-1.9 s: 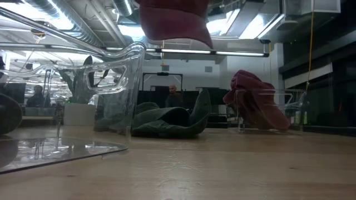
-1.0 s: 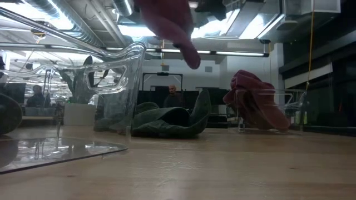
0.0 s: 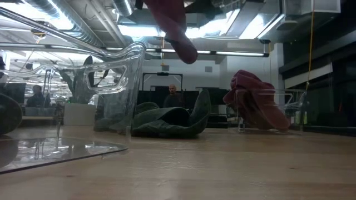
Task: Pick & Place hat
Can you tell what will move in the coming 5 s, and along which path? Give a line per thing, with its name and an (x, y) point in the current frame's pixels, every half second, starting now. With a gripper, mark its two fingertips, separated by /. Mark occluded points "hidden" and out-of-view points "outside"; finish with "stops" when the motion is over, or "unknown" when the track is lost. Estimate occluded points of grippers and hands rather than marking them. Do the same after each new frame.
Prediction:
maroon baseball cap: (170, 18) (163, 18) (167, 20) (181, 16) (200, 17) (222, 18) (246, 22) (258, 33) (257, 50) (253, 67) (255, 72)
robot's right gripper: outside/(180, 11) (169, 2)/(173, 14) (175, 8)/(175, 9) outside (207, 5)/(207, 5) outside (247, 6)/(247, 6) (257, 14)/(257, 15) (256, 32)/(256, 33) (245, 45)/(245, 45) (250, 43)/(249, 43)

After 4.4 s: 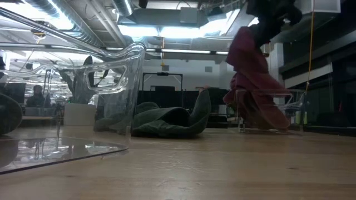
maroon baseball cap: (253, 66) (255, 71) (257, 76) (260, 80) (264, 85) (264, 86) (266, 87) (267, 87) stops
robot's right gripper: (251, 46)/(251, 46) (248, 46)/(247, 47) (252, 45)/(252, 45) (261, 63)/(260, 63) (261, 66)/(260, 66) (263, 68)/(263, 68) (258, 56)/(258, 58) (262, 3)/(257, 13) (259, 0)/(250, 9) (254, 33)/(244, 37) (254, 56)/(245, 57)

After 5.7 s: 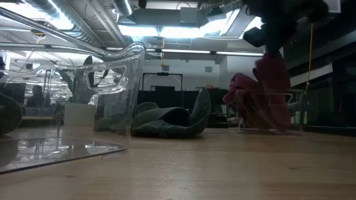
robot's left gripper: outside outside outside outside outside (104, 31)/(102, 18) (97, 43)/(91, 31) (90, 54)/(81, 39) stops
robot's right gripper: (267, 53)/(266, 53) (255, 53)/(253, 54) (252, 35)/(245, 41) (256, 12)/(252, 22) (259, 10)/(258, 21) (257, 9)/(259, 21) (260, 10)/(264, 22) (265, 12)/(269, 23) (269, 18)/(273, 28) (302, 28)/(294, 34) (298, 39)/(287, 43)

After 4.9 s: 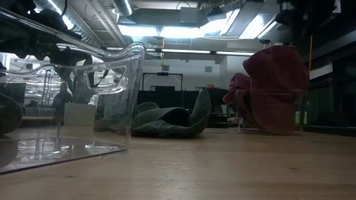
maroon baseball cap: (276, 86) (276, 86) (277, 86) (276, 87) (267, 89) (270, 87) (269, 88) (267, 88) stops
robot's right gripper: (301, 34)/(289, 39) (294, 48)/(283, 52) (305, 58)/(296, 62) (297, 62)/(296, 62) (267, 64)/(267, 64) (267, 55)/(267, 55) (265, 53)/(265, 53) (257, 57)/(257, 57) (259, 58)/(252, 56) (274, 37)/(269, 37) (267, 45)/(267, 45)

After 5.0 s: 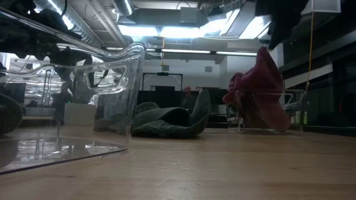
maroon baseball cap: (266, 89) (264, 94) stops
robot's right gripper: (267, 45)/(267, 45) (244, 72)/(244, 72) (246, 83)/(246, 83) (243, 33)/(243, 33) (272, 18)/(272, 18) (294, 5)/(294, 6) (305, 6)/(303, 8) (288, 8)/(276, 25) (239, 53)/(238, 66) (198, 95)/(207, 103) (186, 112)/(194, 117)

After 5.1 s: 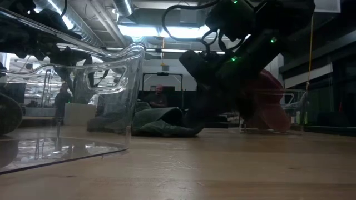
dark green baseball cap: (167, 121) (169, 120) (169, 120) (169, 120) (169, 120) (169, 120) (169, 120) (169, 120) (169, 117) (177, 101) (177, 81)
robot's right gripper: (187, 112)/(191, 114) (199, 101)/(199, 101) (201, 68)/(202, 68) (204, 71)/(212, 77) (186, 92)/(201, 99) (195, 100)/(209, 106) (198, 101)/(212, 103) (194, 113)/(202, 114) (193, 104)/(193, 104) (198, 61)/(198, 61) (177, 50)/(177, 50)

